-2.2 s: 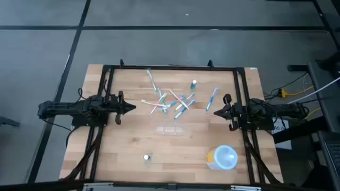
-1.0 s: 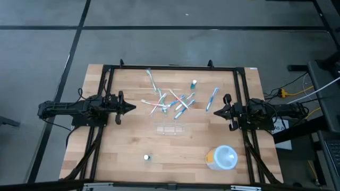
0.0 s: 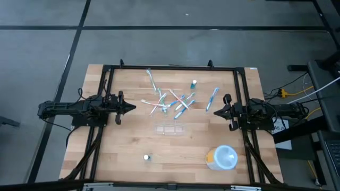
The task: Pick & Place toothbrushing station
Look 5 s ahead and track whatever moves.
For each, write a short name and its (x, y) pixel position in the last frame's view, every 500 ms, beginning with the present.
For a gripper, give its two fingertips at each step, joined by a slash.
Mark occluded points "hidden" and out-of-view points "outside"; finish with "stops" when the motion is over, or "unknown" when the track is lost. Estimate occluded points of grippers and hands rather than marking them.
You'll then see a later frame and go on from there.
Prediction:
robot's left gripper: (137, 107)/(137, 107) (137, 107)/(137, 108) (137, 107)/(137, 107) (134, 97)/(134, 97) (122, 107)/(122, 107) (121, 110)/(121, 111) (134, 91)/(134, 92) (143, 93)/(143, 93) (153, 132)/(153, 133) (150, 161)/(150, 162) (162, 123)/(162, 123)
robot's right gripper: (214, 114)/(214, 113) (215, 102)/(215, 102) (212, 103)/(212, 103) (209, 114)/(209, 114) (222, 108)/(221, 107) (225, 110)/(225, 110) (227, 102)/(227, 101) (220, 86)/(220, 85) (215, 98)/(215, 97) (212, 118)/(212, 117) (213, 118)/(213, 117)

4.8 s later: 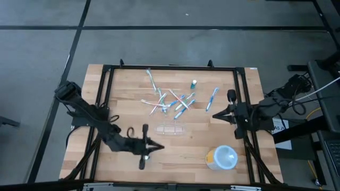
small teal bottle with white cap: (148, 158) (148, 158) hidden (148, 158) (148, 158) (148, 158) (148, 158) hidden hidden hidden (152, 151)
robot's left gripper: (166, 142)/(166, 143) (165, 134)/(165, 135) (170, 144)/(170, 145) (174, 133)/(174, 134) (152, 129)/(151, 136) (140, 146)/(140, 155) (144, 152)/(144, 162) (145, 151)/(146, 161) (147, 151)/(147, 160) (147, 153)/(147, 158) (153, 148)/(153, 152)
robot's right gripper: (212, 117)/(212, 117) (215, 121)/(215, 121) (215, 121)/(215, 120) (215, 121)/(215, 120) (216, 123)/(216, 123) (218, 125)/(218, 125) (218, 125)/(218, 125) (215, 128)/(215, 128) (215, 128)/(215, 128) (215, 129)/(215, 128) (212, 131)/(212, 131)

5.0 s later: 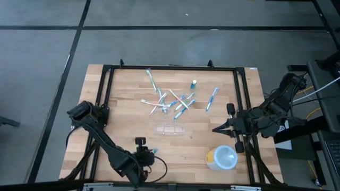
small teal bottle with white cap: (152, 151) (163, 127) hidden hidden hidden hidden hidden hidden hidden hidden hidden
robot's left gripper: (153, 148)/(153, 152) (161, 122)/(162, 126) (167, 117)/(167, 121) (165, 120)/(165, 124) (167, 119)/(167, 122) stops
robot's right gripper: (212, 131)/(212, 131) (212, 135)/(212, 134) (219, 141)/(218, 140) (226, 143)/(225, 142) (226, 143)/(226, 142) (226, 143)/(226, 143) (226, 144)/(226, 143) stops

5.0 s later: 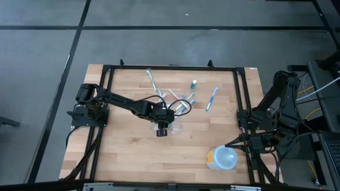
robot's left gripper: (168, 119)/(168, 123) (168, 115)/(168, 121) (170, 115)/(170, 121) (175, 112)/(176, 118) (181, 83)/(184, 89) (180, 83)/(181, 90) (177, 100)/(177, 107) (161, 107)/(161, 115) (148, 106)/(150, 113) (142, 112)/(145, 119) (142, 111)/(145, 119)
robot's right gripper: (225, 146)/(225, 146) (225, 147)/(225, 146) (224, 149)/(224, 148) (224, 148)/(224, 148) (231, 149)/(231, 148) (228, 138)/(228, 138) (218, 101)/(218, 100) (204, 86)/(204, 86) (195, 75)/(195, 75) (195, 76)/(196, 75) (191, 79)/(195, 74)

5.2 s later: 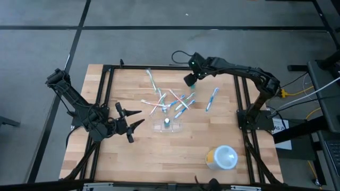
robot's right gripper: (190, 79)/(195, 76) (193, 80)/(198, 78) (193, 82)/(198, 80) (192, 83)/(197, 81) (192, 83)/(197, 80) (192, 82)/(196, 81) (193, 82)/(195, 81) (192, 84)/(195, 82) (193, 84)/(195, 82) (192, 79)/(194, 78) (192, 86)/(194, 84)

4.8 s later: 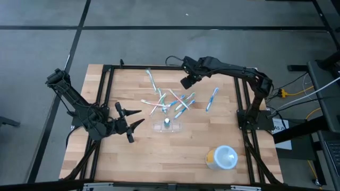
small teal bottle with white cap: hidden hidden hidden hidden (167, 148) (169, 149) (169, 143) hidden hidden hidden (168, 135)
robot's left gripper: (142, 111)/(145, 119) (133, 109)/(137, 116) (131, 105)/(136, 111) (141, 109)/(143, 116) (147, 125)/(147, 134) (146, 133)/(146, 140) (148, 139)/(149, 146) (146, 142)/(147, 149) (149, 147)/(149, 155) (148, 144)/(149, 152) (149, 142)/(150, 149)
robot's right gripper: (192, 81)/(194, 79) (188, 101)/(190, 99) (179, 129)/(180, 126) (166, 136)/(167, 132) (172, 148)/(172, 144) (174, 154)/(173, 150) (170, 142)/(170, 138) (171, 129)/(172, 126) (172, 127)/(174, 125) (172, 132)/(175, 129) (169, 131)/(172, 129)

